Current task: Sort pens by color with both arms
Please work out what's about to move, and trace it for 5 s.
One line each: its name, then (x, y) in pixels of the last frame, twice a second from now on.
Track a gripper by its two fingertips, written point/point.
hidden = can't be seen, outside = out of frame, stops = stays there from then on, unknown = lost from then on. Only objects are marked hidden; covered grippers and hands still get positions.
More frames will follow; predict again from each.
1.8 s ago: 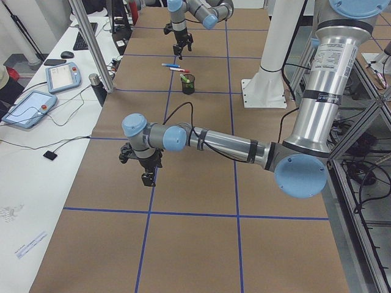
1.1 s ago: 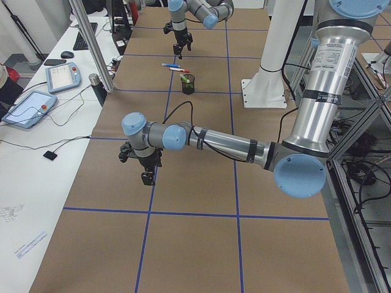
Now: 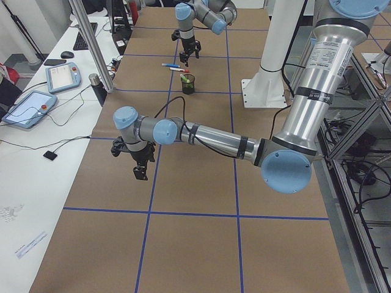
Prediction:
robot's right gripper: (187, 67)/(196, 59) (181, 69)/(193, 64) (174, 72)/(186, 68) (181, 78)/(191, 74) (185, 81)/(193, 77) (186, 82)/(193, 78) (186, 82)/(192, 79) (186, 82)/(191, 79) (185, 84)/(191, 81) stops

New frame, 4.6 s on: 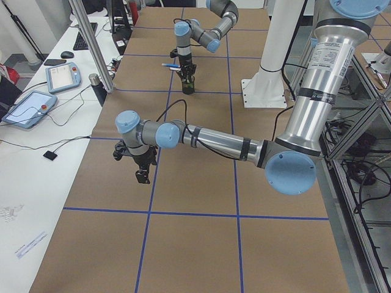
yellow pen: (188, 84) (187, 84) (186, 84) (186, 81) (187, 75) (188, 68) (185, 57) (181, 50) (176, 46) (170, 43) (170, 58)
robot's left gripper: (148, 183)/(155, 166) (148, 183)/(155, 166) (148, 183)/(155, 166) (148, 182)/(155, 165) (147, 181)/(154, 164) (147, 181)/(154, 164) (147, 179)/(154, 162) (146, 176)/(152, 160) (145, 163)/(149, 147) (151, 141)/(152, 126) (160, 117)/(158, 103)
robot's right gripper: (186, 85)/(190, 83) (188, 85)/(191, 84) (188, 84)/(190, 83) (188, 81)/(190, 80) (187, 78)/(189, 77) (190, 68)/(192, 67) (192, 56)/(194, 55) (183, 45)/(185, 45) (178, 37)/(178, 37) (181, 44)/(181, 44) (179, 57)/(179, 57)

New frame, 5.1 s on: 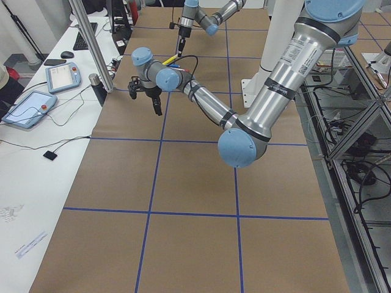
yellow pen: (170, 60) (169, 65) (167, 70) (167, 74) (167, 76) stops
robot's left gripper: (161, 114)/(159, 101) (170, 98)/(167, 87) (175, 89)/(171, 78) (175, 80)/(169, 70) (174, 77)/(168, 68) (182, 78)/(176, 70) (183, 79)/(180, 73) stops
robot's right gripper: (178, 59)/(179, 58) (173, 65)/(174, 65) (172, 70)/(173, 70) (172, 71)/(174, 70) (170, 64)/(173, 62) (167, 53)/(172, 50) (170, 41)/(176, 35) (174, 32)/(180, 26) (177, 27)/(181, 21) (178, 25)/(181, 19) (178, 22)/(181, 17)

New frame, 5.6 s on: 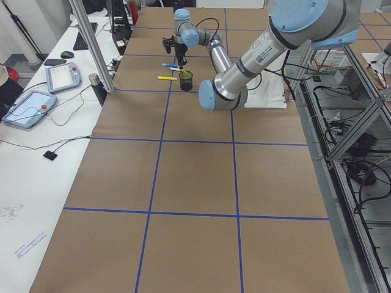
green pen: (186, 73) (181, 69) (170, 64) (153, 63) (154, 68) (154, 73) (159, 80) (166, 83) (167, 81) hidden hidden
robot's left gripper: (181, 70)/(180, 69) (175, 62)/(174, 61) (159, 58)/(159, 55) (152, 58)/(151, 56) (154, 64)/(153, 61) (155, 69)/(155, 66) (155, 69)/(154, 61) (156, 62)/(155, 49) (147, 72)/(148, 59) (144, 98)/(145, 86) (143, 124)/(144, 110)

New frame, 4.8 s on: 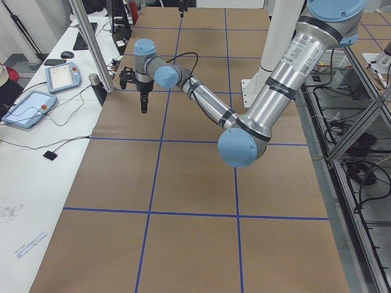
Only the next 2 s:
robot's left gripper: (144, 113)/(145, 100) (142, 139)/(145, 124) (145, 158)/(150, 141) (148, 171)/(154, 154) (150, 175)/(157, 157)
robot's right gripper: (182, 18)/(186, 13) (184, 17)/(187, 11) (184, 7)/(185, 2) (191, 7)/(192, 2) (194, 8)/(195, 3)

